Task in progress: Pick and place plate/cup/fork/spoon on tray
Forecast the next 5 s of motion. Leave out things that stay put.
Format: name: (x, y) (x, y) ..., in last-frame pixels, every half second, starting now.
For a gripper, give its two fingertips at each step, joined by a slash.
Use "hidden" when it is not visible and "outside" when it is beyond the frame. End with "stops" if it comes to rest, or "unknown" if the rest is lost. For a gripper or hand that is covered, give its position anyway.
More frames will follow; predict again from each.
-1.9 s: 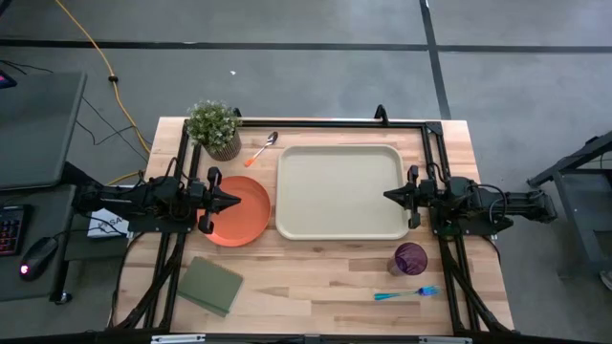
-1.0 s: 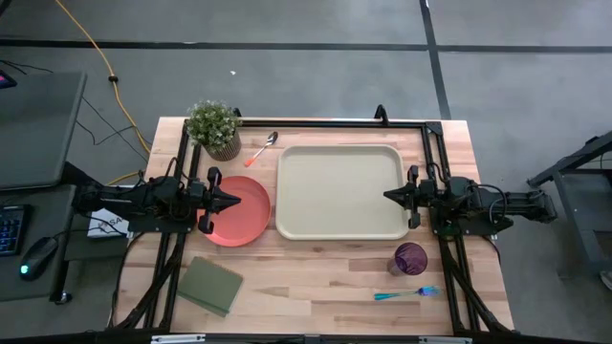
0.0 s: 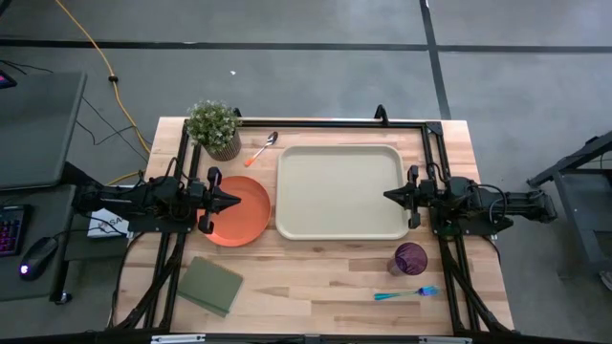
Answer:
orange plate: (234, 211) (234, 211) (234, 211) (234, 211) (235, 210) (235, 208) (235, 206) (239, 209) (245, 205) (256, 206) (287, 207)
robot's left gripper: (240, 201)/(240, 201) (237, 187)/(237, 189) (256, 181)/(258, 193) (260, 178)/(257, 190) (257, 176)/(254, 187) (252, 175)/(250, 186) (251, 174)/(249, 184) (250, 177)/(250, 178) (253, 170)/(253, 170) (258, 169)/(258, 169) (280, 169)/(280, 169)

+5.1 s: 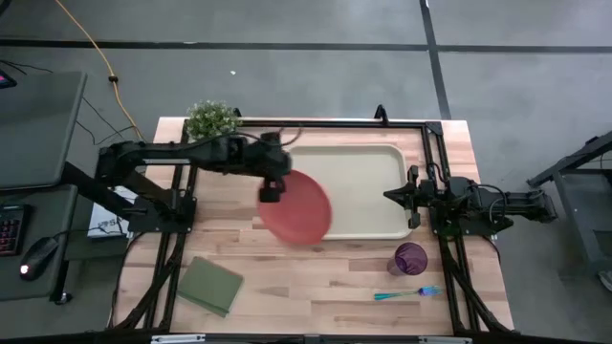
orange plate: (295, 207) (340, 196) (348, 193) stops
robot's left gripper: (291, 169)/(291, 169) (338, 159)/(338, 159) (337, 159)/(337, 159) (337, 158)/(338, 159) (336, 155)/(336, 159) (331, 145)/(333, 154) (330, 132)/(334, 144) (305, 162)/(306, 173) (289, 170)/(290, 182) stops
robot's right gripper: (383, 194)/(383, 194) (383, 194)/(383, 194) (383, 194)/(383, 194) (383, 194)/(383, 194) (383, 194)/(383, 194) (383, 194)/(383, 194) (383, 194)/(383, 194) (383, 194)/(383, 194) (383, 194)/(383, 194) (395, 176)/(395, 176) (411, 160)/(411, 160)

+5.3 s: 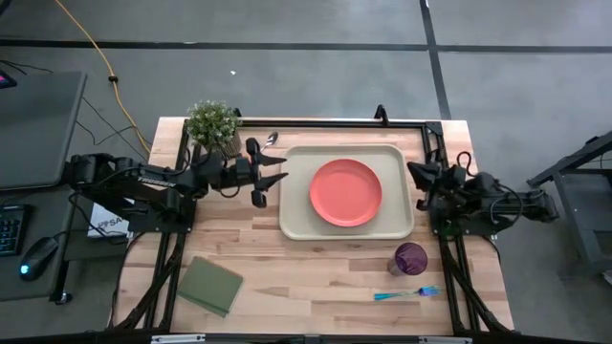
purple cup: (407, 259) (407, 259) (407, 259) (407, 259) (407, 259) hidden (388, 225) (382, 165) (399, 151) (396, 153) (393, 156)
robot's right gripper: (406, 164)/(406, 164) (382, 196)/(382, 183) (407, 231)/(413, 219) (412, 251)/(418, 237) (407, 255)/(413, 242) (415, 251)/(415, 249) (394, 214)/(394, 214) (413, 148)/(413, 148) (404, 151)/(404, 151) (401, 157)/(401, 157) (401, 155)/(402, 155)

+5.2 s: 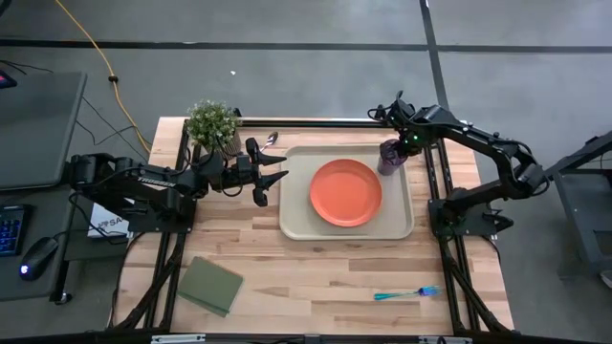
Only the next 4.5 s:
robot's left gripper: (286, 160)/(289, 171) (286, 160)/(289, 171) (286, 160)/(289, 171) (287, 160)/(289, 171) (287, 160)/(288, 171) (289, 176)/(288, 188) stops
robot's right gripper: (400, 155)/(402, 155) (398, 154)/(405, 152) (402, 147)/(410, 144) (404, 144)/(410, 140) (377, 185)/(376, 176) (375, 190)/(375, 180) (375, 190)/(375, 180) (365, 238)/(361, 228) (388, 264)/(390, 254) (406, 291)/(408, 282)

